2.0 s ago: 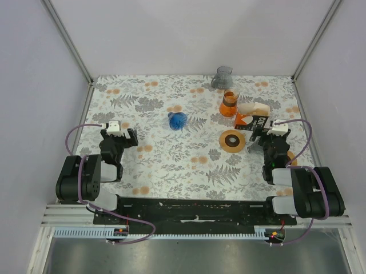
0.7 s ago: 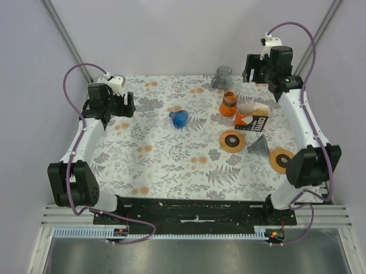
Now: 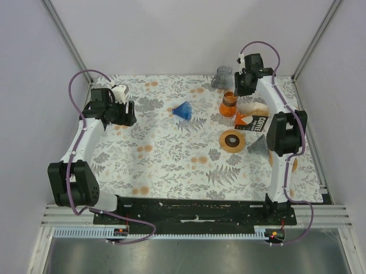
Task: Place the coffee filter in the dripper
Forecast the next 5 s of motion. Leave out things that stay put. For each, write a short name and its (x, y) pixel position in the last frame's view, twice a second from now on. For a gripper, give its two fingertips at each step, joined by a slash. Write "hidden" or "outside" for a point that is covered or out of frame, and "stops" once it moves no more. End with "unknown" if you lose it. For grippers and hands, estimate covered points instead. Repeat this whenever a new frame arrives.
orange glass carafe: (229, 104) (220, 107) (206, 120) (194, 144) (191, 147) stops
wooden ring holder: (232, 141) (232, 141) (232, 141) (232, 141) (232, 141) (232, 141) (232, 141) (231, 138) (225, 127) (210, 127) (196, 127)
blue cone dripper: (182, 111) (182, 113) (180, 117) (176, 120) (177, 120) (181, 116) (182, 113) (182, 114) (181, 116) stops
robot's left gripper: (122, 118)/(136, 120) (122, 118)/(135, 121) (121, 118)/(134, 120) (121, 118)/(134, 121) (122, 119)/(135, 121) (123, 119)/(136, 122) (123, 119)/(136, 122) (123, 120)/(136, 122) (137, 107)/(149, 112) (179, 116)/(189, 123) (187, 122)/(187, 122)
robot's right gripper: (235, 95)/(239, 95) (233, 96)/(233, 96) (211, 115)/(211, 115) (199, 138)/(199, 138) (198, 133)/(210, 130) (234, 130)/(239, 130) (236, 139)/(241, 138) (236, 140)/(236, 140) (228, 121)/(228, 121) (201, 125)/(201, 125) (200, 126)/(200, 126)

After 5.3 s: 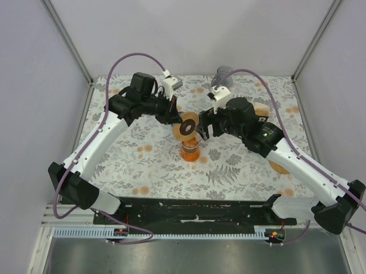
wooden ring holder: (186, 127) (164, 123) (173, 123) (175, 122) (186, 125) (189, 134) (189, 138) stops
robot's left gripper: (182, 120)/(182, 120) (163, 126)/(163, 126) (168, 133)/(168, 133) (169, 131)/(169, 131) (159, 111)/(157, 126) (145, 123)/(158, 138) (148, 132)/(162, 141) (149, 131)/(163, 140) (148, 122)/(163, 130) (148, 121)/(163, 128) (156, 119)/(169, 125)
robot's right gripper: (196, 128)/(211, 119) (200, 111)/(216, 101) (178, 123)/(191, 114) (180, 117)/(182, 115) (196, 118)/(202, 115) (193, 132)/(198, 129) (192, 135)/(197, 132) (190, 138)/(200, 130) (221, 115)/(239, 110) (256, 133)/(273, 139) (255, 132)/(270, 139)

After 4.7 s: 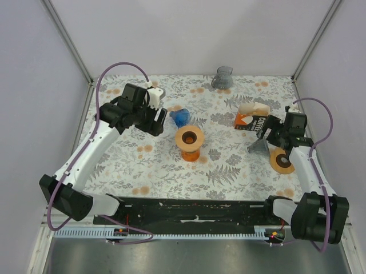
blue cone dripper: (180, 117) (181, 117) (180, 117) (177, 112) (175, 87) (179, 101) (181, 105) (195, 117) (189, 128) (189, 130) (190, 131)
robot's left gripper: (148, 123)/(162, 130) (162, 116)/(175, 122) (171, 109)/(183, 118) (170, 112)/(170, 112) (168, 86)/(168, 86) (174, 104)/(174, 105) (171, 105)/(176, 106) (159, 95)/(175, 102) (168, 123)/(181, 127) (176, 129)/(180, 130) (180, 130)/(180, 130)
robot's right gripper: (257, 134)/(273, 140) (255, 132)/(270, 138) (256, 132)/(271, 139) (256, 130)/(272, 136) (231, 114)/(246, 113) (182, 101)/(194, 96) (186, 101)/(186, 101) (199, 118)/(199, 118) (193, 128)/(193, 128) (193, 131)/(193, 131) (194, 132)/(194, 132)

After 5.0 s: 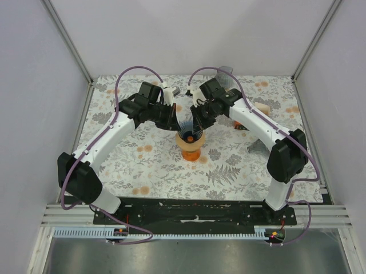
brown paper coffee filter: (253, 112) (253, 112) (253, 112) (253, 112) (253, 112) (253, 112) (254, 113) (255, 114) (257, 112) (256, 113) (249, 128)
robot's left gripper: (180, 130)/(180, 130) (182, 130)/(182, 130) (183, 129)/(183, 129) (179, 130)/(183, 132) (176, 119)/(186, 123) (169, 111)/(180, 116) (167, 110)/(178, 114) (167, 109)/(178, 113) (167, 109)/(178, 113) stops
robot's right gripper: (194, 132)/(194, 132) (195, 133)/(195, 133) (196, 132)/(196, 132) (191, 126)/(196, 124) (201, 116)/(210, 112) (245, 102)/(256, 102) (244, 114)/(256, 114) (249, 119)/(249, 119) (256, 103)/(256, 103) (256, 103)/(256, 103) (259, 88)/(259, 88)

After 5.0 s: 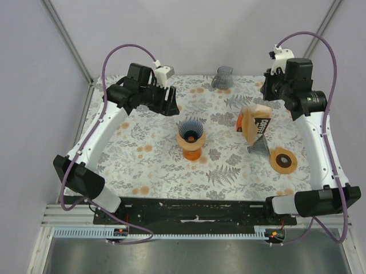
brown paper coffee filter: (250, 127) (237, 140) (232, 146) (233, 147) (234, 144) (232, 129) (225, 117) (216, 117) (212, 115) (211, 112) (209, 110)
robot's left gripper: (168, 108)/(179, 112) (169, 105)/(180, 110) (168, 105)/(179, 110) (167, 104)/(178, 110) (167, 104)/(178, 109) (167, 104)/(178, 110) (194, 104)/(207, 117) (204, 108)/(214, 118) (207, 112)/(207, 112) (205, 108)/(205, 108) (201, 104)/(201, 104)
robot's right gripper: (261, 89)/(261, 89) (231, 118)/(241, 114) (217, 149)/(227, 142) (223, 149)/(231, 143) (231, 142)/(231, 142) (234, 126)/(234, 126) (227, 111)/(227, 111) (220, 114)/(220, 114) (218, 111)/(221, 110) (214, 105)/(217, 104) (211, 105)/(217, 104)

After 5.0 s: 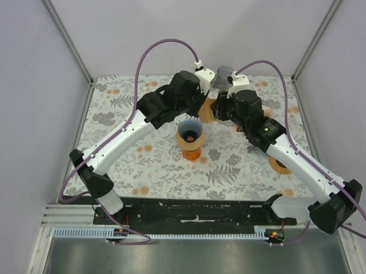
brown paper coffee filter: (209, 110) (209, 111) (208, 114) (200, 122) (192, 125) (188, 125) (186, 127) (187, 126) (189, 127) (189, 129) (189, 130)
robot's left gripper: (201, 104)/(201, 104) (200, 104)/(200, 104) (187, 103)/(201, 115) (175, 102)/(190, 115) (179, 116)/(185, 120) (181, 120)/(181, 120) (182, 121)/(182, 121) (182, 121)/(182, 121) (177, 119)/(181, 121) (168, 113)/(179, 117) (167, 125)/(176, 125)
robot's right gripper: (212, 105)/(217, 104) (214, 103)/(214, 103) (211, 106)/(211, 106) (198, 125)/(198, 125) (195, 129)/(195, 129) (192, 123)/(200, 120) (194, 117)/(194, 117) (191, 124)/(191, 124) (191, 128)/(191, 128) (187, 133)/(187, 133) (187, 137)/(187, 137)

